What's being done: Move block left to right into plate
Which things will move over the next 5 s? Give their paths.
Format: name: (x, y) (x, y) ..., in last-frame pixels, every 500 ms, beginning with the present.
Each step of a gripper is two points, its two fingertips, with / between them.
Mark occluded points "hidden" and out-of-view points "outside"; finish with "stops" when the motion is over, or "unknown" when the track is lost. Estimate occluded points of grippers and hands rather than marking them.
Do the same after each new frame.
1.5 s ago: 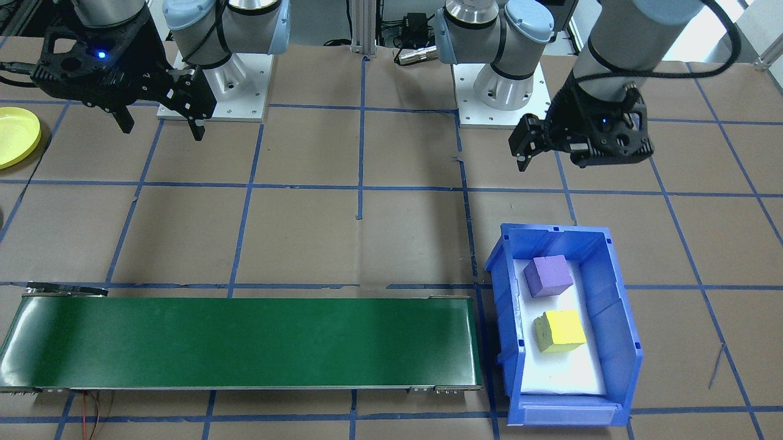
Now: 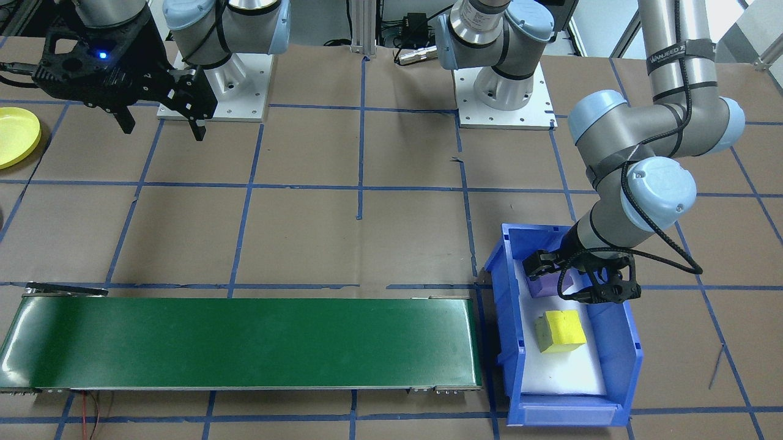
purple block: (548, 276) (548, 276) (548, 276) (528, 281) (501, 286) (475, 292) (461, 304) (448, 316) (434, 328) (415, 328) (395, 328)
robot's left gripper: (579, 271)/(533, 277) (572, 274)/(529, 280) (552, 277)/(534, 279) (565, 279)/(548, 281) (560, 277)/(542, 278) (488, 284)/(469, 283) (463, 313)/(439, 311) (470, 326)/(423, 322) (472, 320)/(421, 316) (505, 299)/(449, 297) (571, 308)/(517, 315)

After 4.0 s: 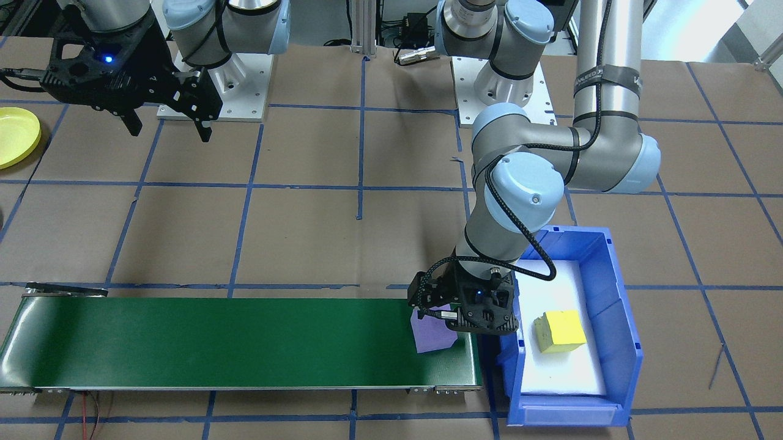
purple block: (433, 329) (414, 328) (394, 328) (375, 328) (356, 328) (335, 328) (315, 329) (295, 329) (275, 329) (255, 329) (235, 329)
yellow block: (560, 330) (560, 330) (560, 330) (560, 330) (560, 330) (568, 328) (565, 323) (505, 313) (461, 319) (443, 329) (432, 332)
robot's left gripper: (473, 319)/(422, 315) (509, 299)/(453, 297) (575, 309)/(521, 316) (600, 323)/(552, 333) (572, 333)/(547, 338) (568, 334)/(552, 335) (578, 322)/(560, 323) (517, 306)/(497, 308) (469, 320)/(446, 321) (465, 325)/(421, 326) (470, 328)/(418, 328)
robot's right gripper: (205, 137)/(140, 131) (205, 137)/(140, 131) (206, 136)/(141, 131) (206, 137)/(141, 131) (205, 137)/(141, 131) (205, 136)/(140, 131) (208, 141)/(144, 135) (221, 162)/(163, 157) (224, 202)/(168, 197) (213, 238)/(158, 232) (137, 272)/(83, 272)

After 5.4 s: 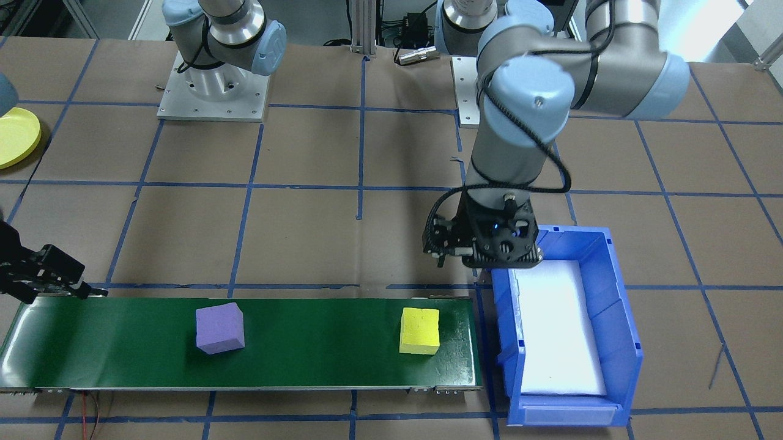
purple block: (219, 329) (198, 328) (178, 328) (158, 328) (137, 327) (118, 327) (98, 326) (79, 324) (61, 322) (49, 321) hidden
yellow block: (420, 330) (400, 330) (380, 331) (360, 331) (341, 331) (321, 331) (302, 331) (281, 331) (261, 331) (241, 331) (220, 331)
robot's left gripper: (499, 264)/(442, 265) (557, 159)/(498, 165) (567, 113)/(508, 120) (570, 116)/(511, 124) (572, 117)/(513, 125) (570, 124)/(511, 131) (568, 137)/(509, 142) (574, 147)/(516, 151) stops
robot's right gripper: (88, 294)/(39, 299) (101, 315)/(61, 324) (103, 314)/(64, 327) (107, 312)/(67, 325) (107, 311)/(68, 325) (111, 311)/(72, 325) (114, 314)/(76, 328) (117, 316)/(82, 329) (101, 322)/(88, 326) (24, 305)/(10, 307) outside

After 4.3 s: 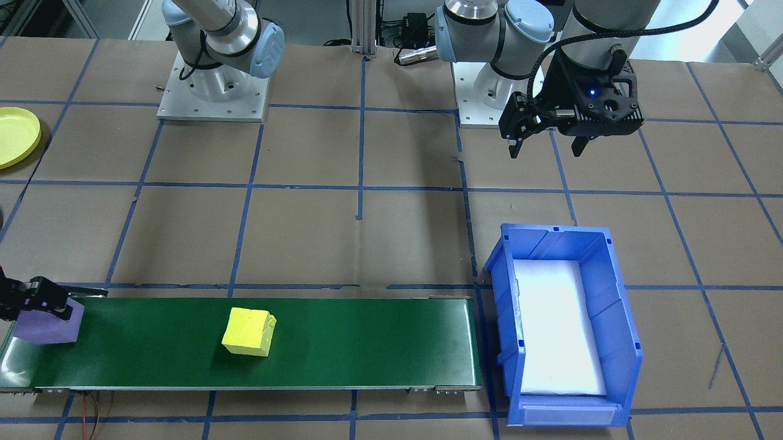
yellow block: (248, 331) (228, 331) (208, 331) (188, 331) (167, 331) (146, 331) (126, 331) (106, 331) (86, 332) (71, 330) (57, 309)
robot's right gripper: (65, 318)/(52, 320) outside outside outside outside outside (48, 304)/(9, 299) (86, 332)/(55, 325) (97, 338)/(65, 331) (105, 334)/(84, 332) (81, 320)/(61, 318)

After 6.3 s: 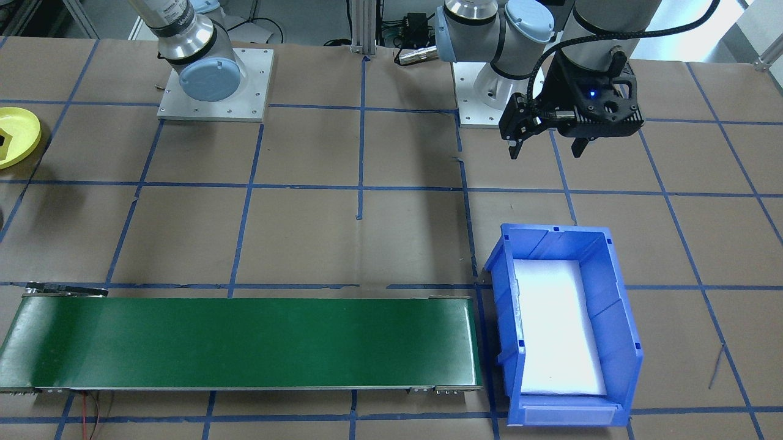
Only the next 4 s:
robot's right gripper: (5, 146)/outside outside outside outside outside outside (147, 148)/(87, 137) (195, 144)/(134, 137) (197, 163)/(134, 158)

